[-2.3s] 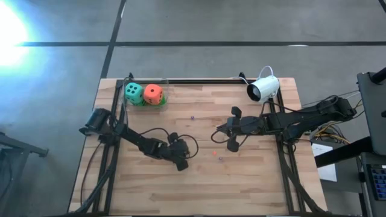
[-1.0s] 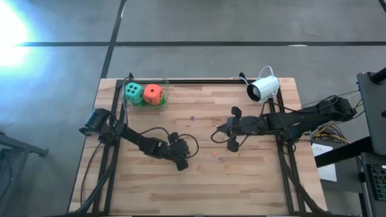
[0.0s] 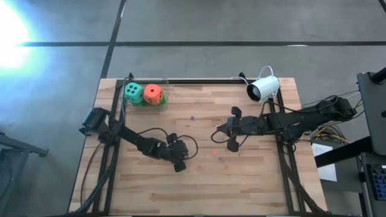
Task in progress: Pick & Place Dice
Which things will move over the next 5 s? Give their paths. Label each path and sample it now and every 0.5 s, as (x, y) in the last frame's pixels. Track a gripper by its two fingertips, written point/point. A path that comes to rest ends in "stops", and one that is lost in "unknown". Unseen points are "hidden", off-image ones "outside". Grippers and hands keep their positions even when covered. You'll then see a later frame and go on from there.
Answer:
robot's left gripper: (186, 150)/(188, 155) (187, 151)/(187, 153) (187, 151)/(187, 153) (187, 151)/(187, 153) (187, 151)/(187, 153) (186, 150)/(187, 152) (179, 136)/(180, 138) (163, 106)/(165, 107) (146, 83)/(148, 84) (143, 82)/(145, 83) (142, 83)/(146, 84)

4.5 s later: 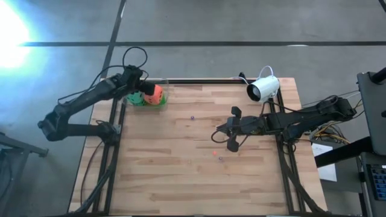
robot's left gripper: (143, 82)/(145, 83) (142, 83)/(146, 84) (144, 78)/(149, 79) (166, 102)/(168, 108) (179, 138)/(180, 144) (188, 155)/(190, 161) (189, 159)/(191, 165) (190, 161)/(192, 166) (191, 160)/(193, 166) (198, 156)/(199, 162) (200, 154)/(200, 159)

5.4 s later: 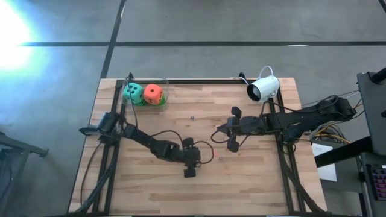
robot's left gripper: (200, 155)/(201, 161) (200, 156)/(200, 162) (199, 158)/(200, 160) (198, 152)/(198, 154) (180, 117)/(181, 119) (160, 87)/(162, 88) (147, 82)/(149, 82) (146, 81)/(149, 83) (144, 80)/(151, 83) (146, 81)/(148, 82) (143, 80)/(151, 84)

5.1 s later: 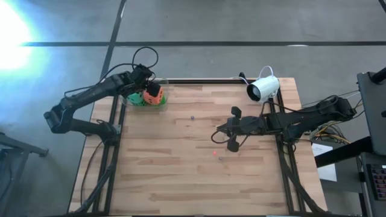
robot's left gripper: (143, 81)/(151, 84) (145, 85)/(153, 89) (139, 80)/(147, 83) (138, 81)/(143, 83) (140, 77)/(144, 79) (162, 97)/(165, 101) (181, 121)/(182, 125) (193, 123)/(194, 127) (195, 115)/(197, 118) stops

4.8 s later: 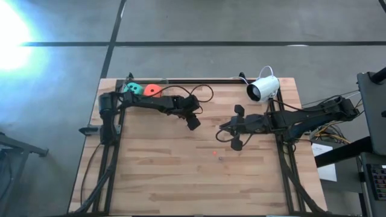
robot's left gripper: (193, 114)/(195, 117) (192, 114)/(194, 118) (192, 116)/(194, 119) (192, 116)/(194, 119) (193, 116)/(194, 119) (193, 117)/(194, 119) (193, 116)/(194, 118) (196, 106)/(197, 108) (172, 87)/(174, 89) (153, 74)/(155, 75) (148, 75)/(151, 77)

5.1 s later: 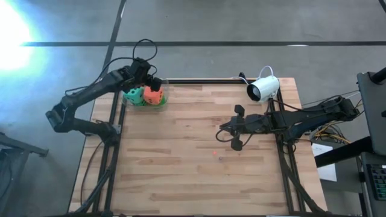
robot's left gripper: (148, 75)/(151, 77) (147, 75)/(150, 77) (156, 78)/(158, 80) (172, 106)/(173, 108) (179, 132)/(180, 135) (180, 137)/(180, 140) stops
robot's right gripper: (220, 128)/(220, 127) (220, 128)/(220, 127) (220, 128)/(220, 127) (220, 128)/(220, 127) (219, 127)/(219, 127) (221, 137)/(221, 137) (227, 153)/(227, 153) (223, 160)/(223, 160) (219, 158)/(219, 158) (209, 156)/(209, 156) (199, 158)/(199, 158)

